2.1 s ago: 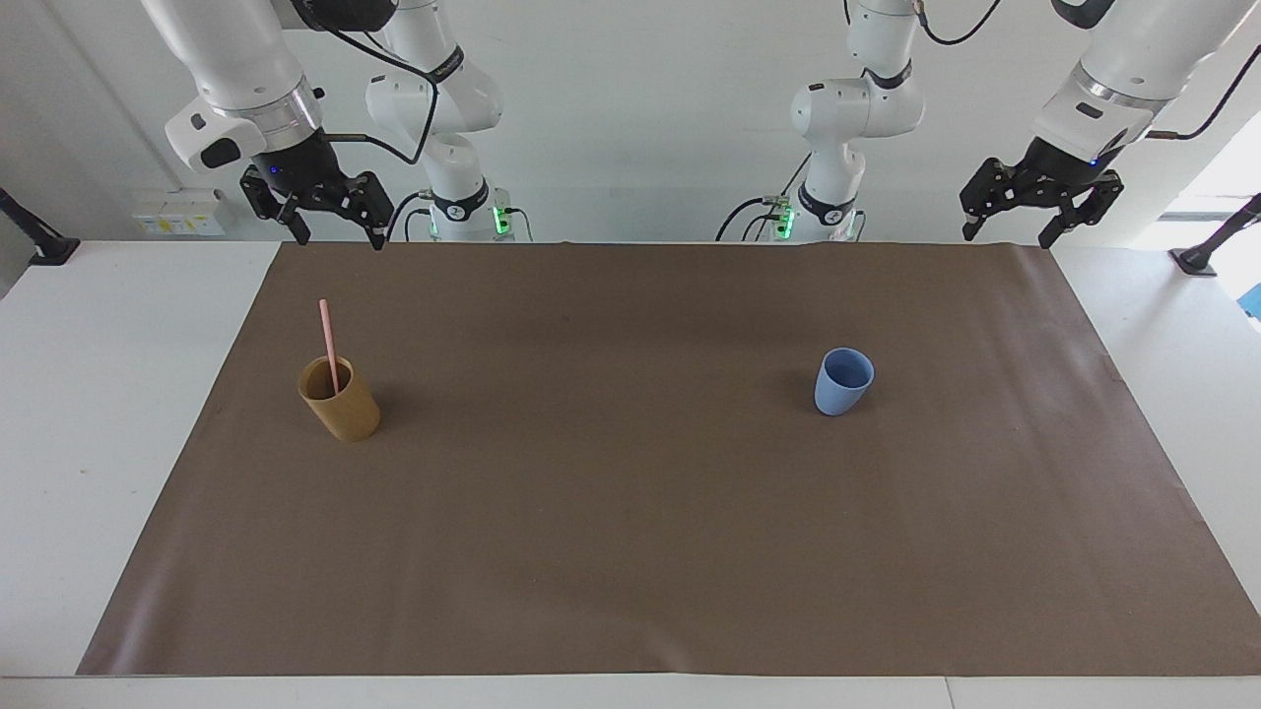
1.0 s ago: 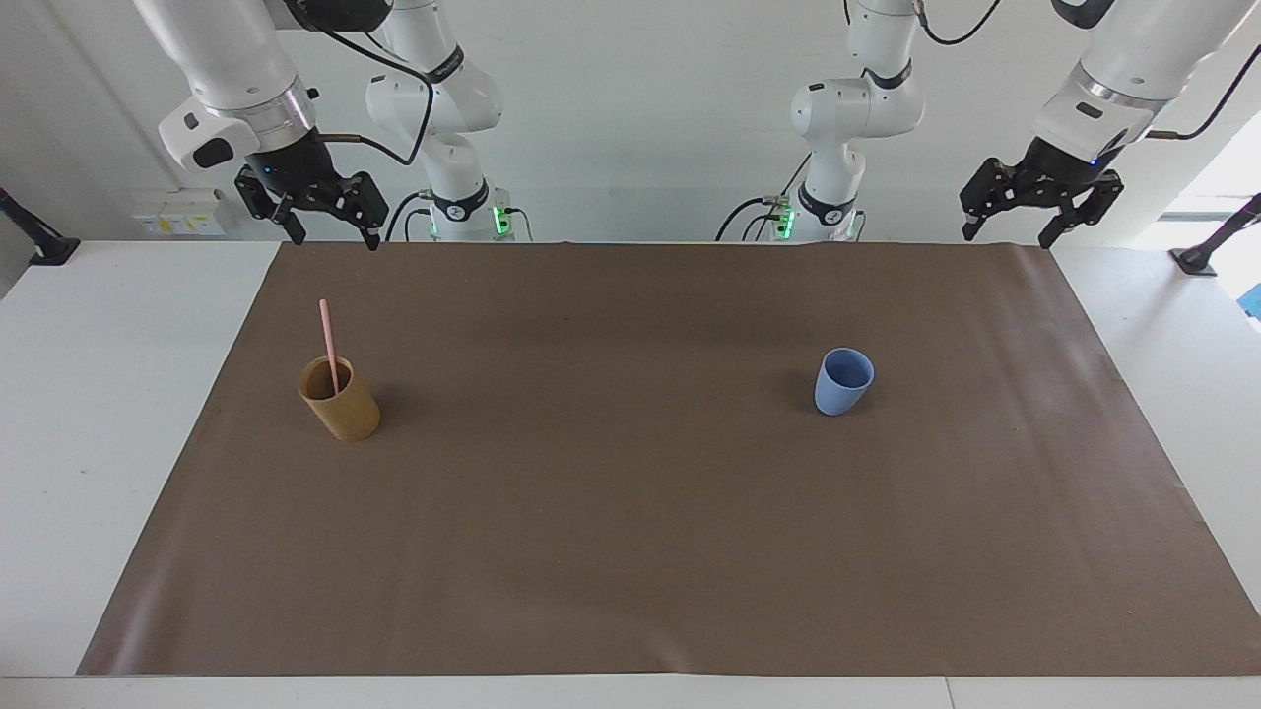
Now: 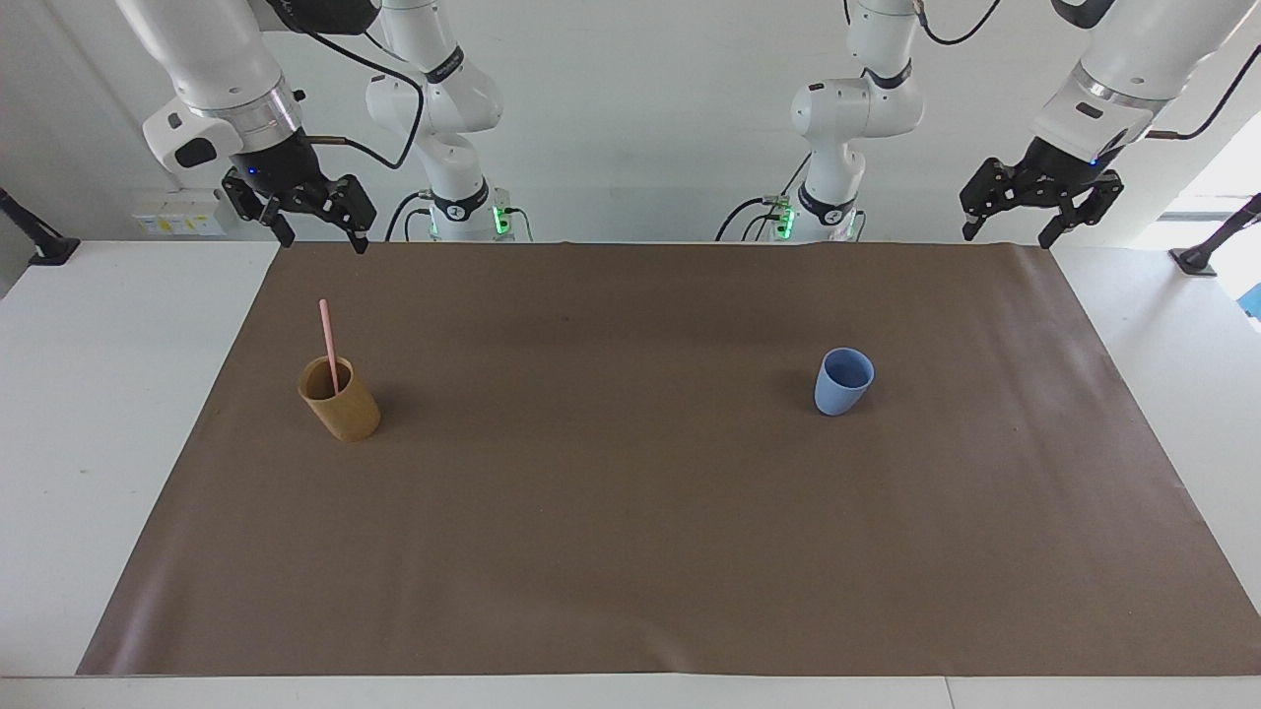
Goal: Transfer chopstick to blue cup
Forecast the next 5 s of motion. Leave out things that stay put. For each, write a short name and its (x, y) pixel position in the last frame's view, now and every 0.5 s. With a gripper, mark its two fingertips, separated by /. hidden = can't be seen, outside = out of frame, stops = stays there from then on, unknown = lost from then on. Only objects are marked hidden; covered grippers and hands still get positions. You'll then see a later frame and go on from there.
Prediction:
blue cup: (843, 382) (843, 382) (843, 382) (843, 382) (843, 382) (843, 382) (841, 380) (836, 366) (737, 346) (654, 351) (603, 358)
robot's left gripper: (974, 234)/(1045, 241) (972, 234)/(1043, 241) (949, 263)/(1017, 270) (895, 344)/(954, 345) (858, 376)/(909, 370) (850, 385)/(897, 378) (858, 386)/(864, 386) (863, 370)/(866, 369) (760, 342)/(763, 342) (658, 360)/(661, 360) (622, 361)/(625, 362)

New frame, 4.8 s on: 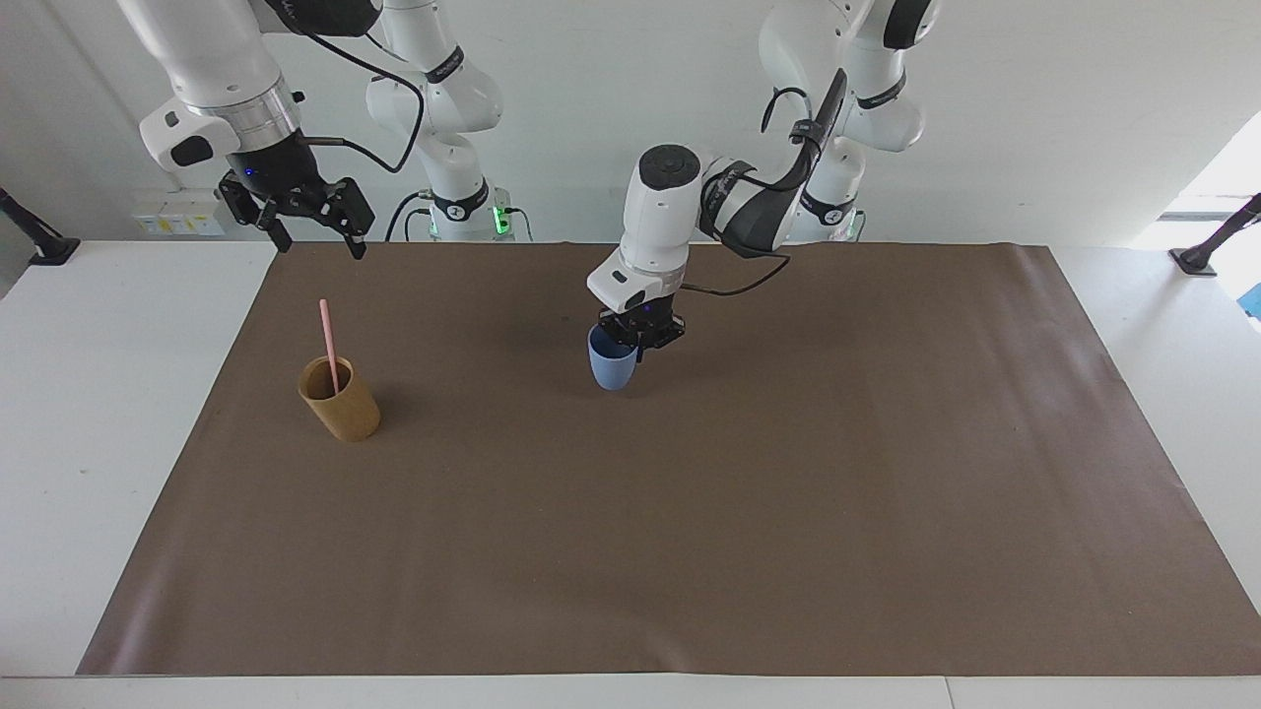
blue cup: (613, 356) (587, 361) stops
pink chopstick: (331, 360) (331, 360) (331, 360) (331, 360) (331, 360) (331, 360) (331, 360) (331, 360) (330, 359) (326, 346) (328, 322)
robot's left gripper: (633, 360)/(636, 361) (608, 366)/(610, 366) (608, 368)/(611, 368) (608, 372)/(614, 372) (612, 368)/(664, 368) (726, 358)/(786, 355) (867, 334)/(930, 335) (948, 299)/(1013, 304) (972, 249)/(1042, 254) (967, 236)/(1039, 241) (966, 231)/(1037, 238)
robot's right gripper: (288, 247)/(358, 253) (288, 247)/(357, 253) (289, 247)/(358, 253) (289, 247)/(358, 254) (290, 250)/(360, 254) (278, 280)/(351, 277) (290, 309)/(357, 298) (295, 320)/(347, 312) (319, 320)/(325, 319) (310, 301)/(316, 300) (301, 259)/(307, 259)

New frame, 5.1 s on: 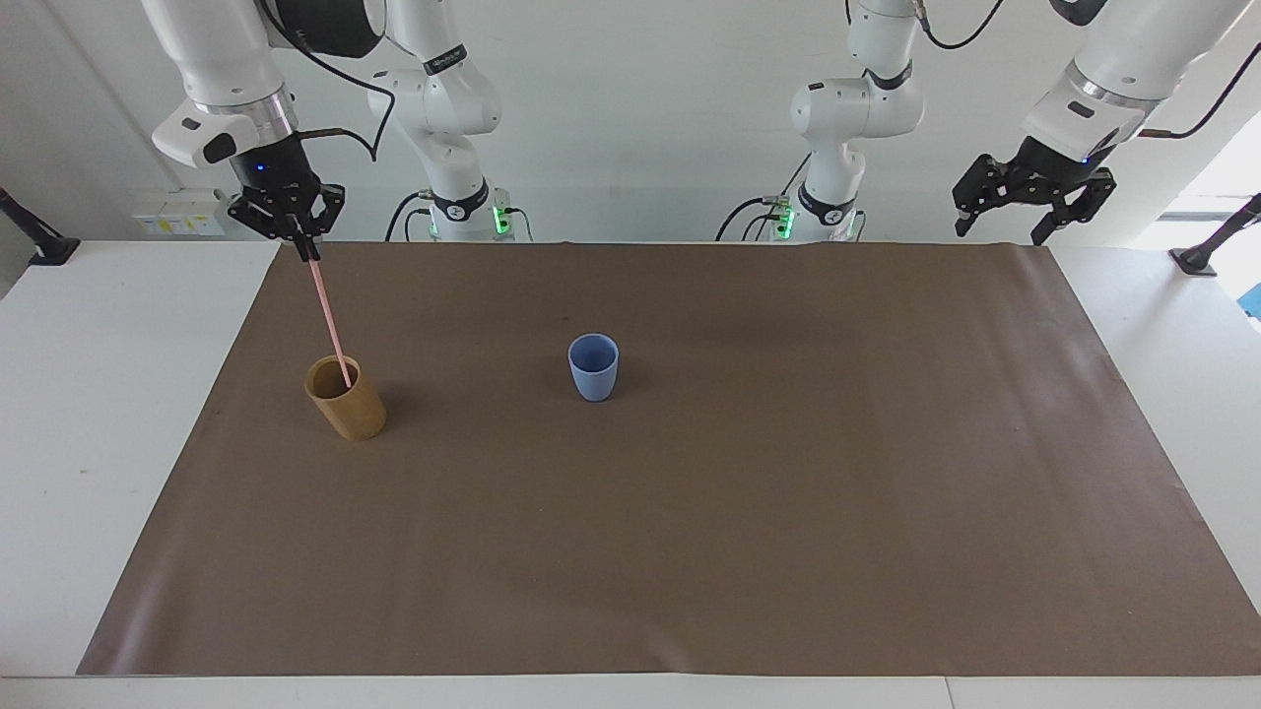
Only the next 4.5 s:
pink chopstick: (329, 319) (452, 304) (550, 296) (587, 305) (589, 321) (596, 334) stops
robot's right gripper: (310, 256)/(316, 256) (440, 243)/(445, 243) (549, 236)/(554, 236) (574, 251)/(579, 251) (572, 261)/(577, 262) (562, 261)/(585, 264) (521, 249)/(578, 250) (456, 232)/(521, 232) (388, 224)/(458, 228) (371, 231)/(441, 235)

